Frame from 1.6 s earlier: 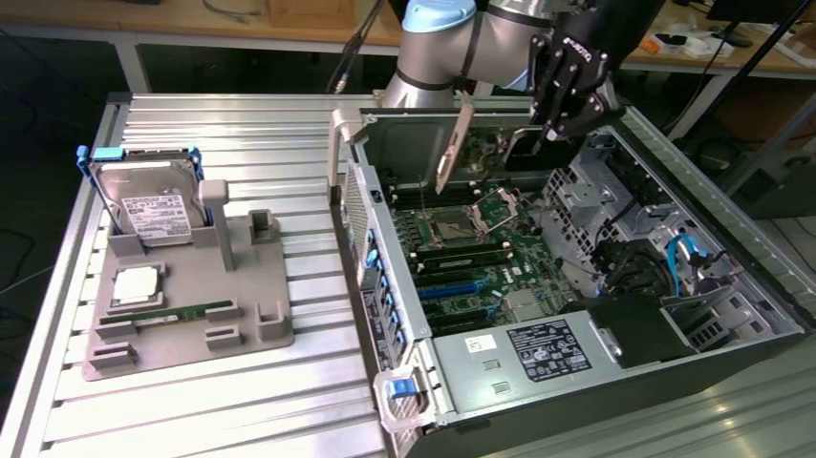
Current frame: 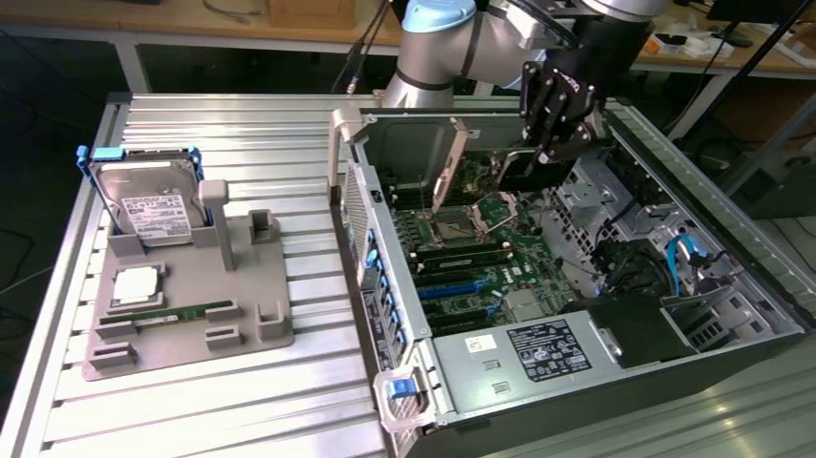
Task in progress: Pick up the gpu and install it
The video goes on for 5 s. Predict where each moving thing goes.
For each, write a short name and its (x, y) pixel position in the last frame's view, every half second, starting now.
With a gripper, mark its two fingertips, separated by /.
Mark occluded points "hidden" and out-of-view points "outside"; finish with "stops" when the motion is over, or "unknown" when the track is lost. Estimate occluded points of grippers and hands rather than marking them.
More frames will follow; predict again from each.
graphics card with metal bracket: (501, 167) (501, 176) (500, 186) (500, 196) (500, 205) (498, 212) (495, 219) (493, 224) (490, 229) (487, 234) (484, 239)
gripper: (529, 158)/(536, 169) (531, 167)/(538, 178) (533, 177)/(540, 188) (533, 184)/(540, 196) (531, 191)/(538, 202) (528, 198)/(535, 209) (526, 204)/(533, 216) (523, 210)/(530, 221) (520, 215)/(527, 227) (518, 219)/(524, 231) (516, 224)/(522, 235)

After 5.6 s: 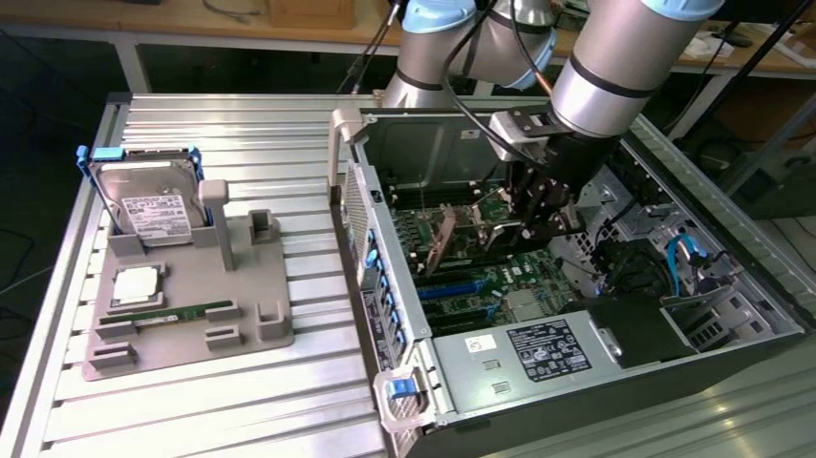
graphics card with metal bracket: (482, 242) (474, 243) (466, 247) (458, 252) (454, 255) (451, 256) (449, 256) (450, 259) (448, 262) stops
gripper: (514, 225)/(521, 237) (506, 227)/(512, 238) (493, 232)/(499, 243) (490, 238)/(495, 250) (485, 241)/(490, 252) (480, 242)/(485, 254) (479, 243)/(485, 254) (481, 247)/(486, 258) (477, 248)/(483, 260) (473, 248)/(479, 260) (471, 249)/(476, 261)

